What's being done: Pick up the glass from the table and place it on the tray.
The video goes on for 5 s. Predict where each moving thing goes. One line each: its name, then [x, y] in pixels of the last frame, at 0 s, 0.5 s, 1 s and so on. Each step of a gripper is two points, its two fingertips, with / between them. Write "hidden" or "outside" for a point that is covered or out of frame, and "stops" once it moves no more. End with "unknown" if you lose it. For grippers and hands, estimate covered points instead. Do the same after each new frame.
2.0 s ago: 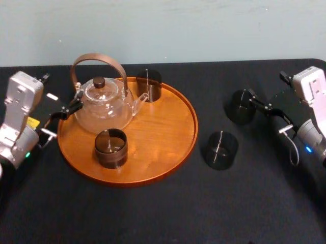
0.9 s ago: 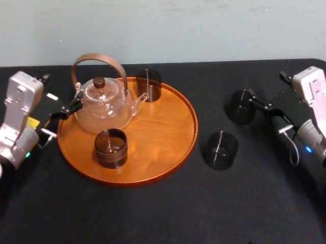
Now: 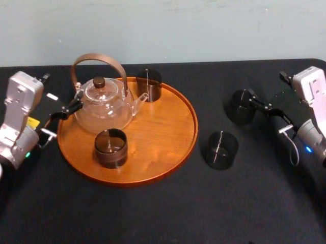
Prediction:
right gripper: [250, 90]/[281, 74] [245, 91]/[277, 74] [229, 101]/[260, 82] [213, 113]/[243, 90] [205, 131]/[233, 109] [204, 143]/[233, 121] [209, 148]/[238, 129] [210, 153]/[239, 134] [209, 156]/[237, 138] [209, 156]/[236, 139] [206, 155]/[233, 139]

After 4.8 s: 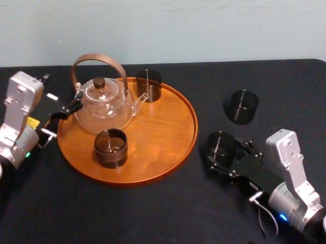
smoky glass cup: [221, 150] [221, 149] [216, 148] [217, 148] [217, 143] [208, 134] [190, 130] [174, 133] [160, 135] [158, 138] [157, 142]
right gripper: [209, 157]/[236, 140] [203, 153]/[229, 137] [199, 152]/[224, 136] [200, 152]/[224, 136] [200, 148]/[224, 131] [192, 141]/[216, 121] [173, 140]/[196, 118] [158, 143]/[179, 120] [145, 147]/[165, 122] [143, 149]/[162, 125] [142, 149]/[163, 125]

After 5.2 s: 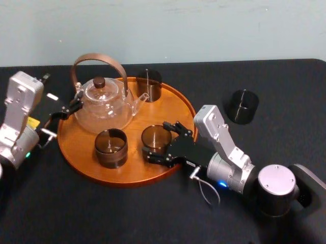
right gripper: [143, 149]/[164, 125] [152, 155]/[175, 131] [162, 161]/[185, 137] [190, 155]/[215, 134] [222, 142]/[250, 126] [244, 129]/[273, 116] [242, 119]/[270, 107] [234, 114]/[261, 102] [232, 111]/[258, 100] [232, 108]/[256, 98] [232, 106]/[256, 96]

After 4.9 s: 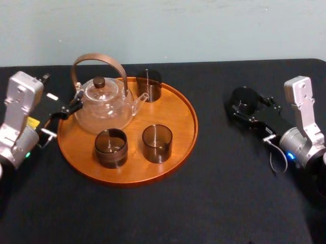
smoky glass cup: [243, 104] [243, 103] [243, 103] [244, 103] [244, 103] [244, 103] [244, 103] [243, 102] [239, 100] [230, 97] [215, 95]
right gripper: [233, 106]/[257, 97] [231, 104]/[254, 93] [231, 103]/[254, 93] [231, 103]/[254, 93] [231, 103]/[253, 94] [232, 103]/[253, 94] [232, 103]/[253, 94] [231, 102]/[252, 93] [227, 100]/[248, 91] [218, 99]/[239, 88] [203, 98]/[223, 85]

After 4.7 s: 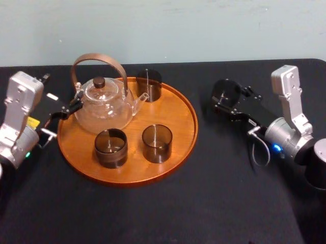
smoky glass cup: [226, 96] [208, 95] [190, 94] [183, 96] [178, 99] [174, 103] [172, 104] stops
right gripper: [213, 99]/[234, 87] [196, 98]/[216, 84] [179, 98]/[197, 82] [172, 100]/[190, 84] [167, 103]/[184, 87] [162, 107]/[179, 90] [161, 108]/[177, 91] [160, 108]/[178, 91] [161, 109]/[179, 91] [165, 111]/[184, 93] [180, 111]/[203, 94]

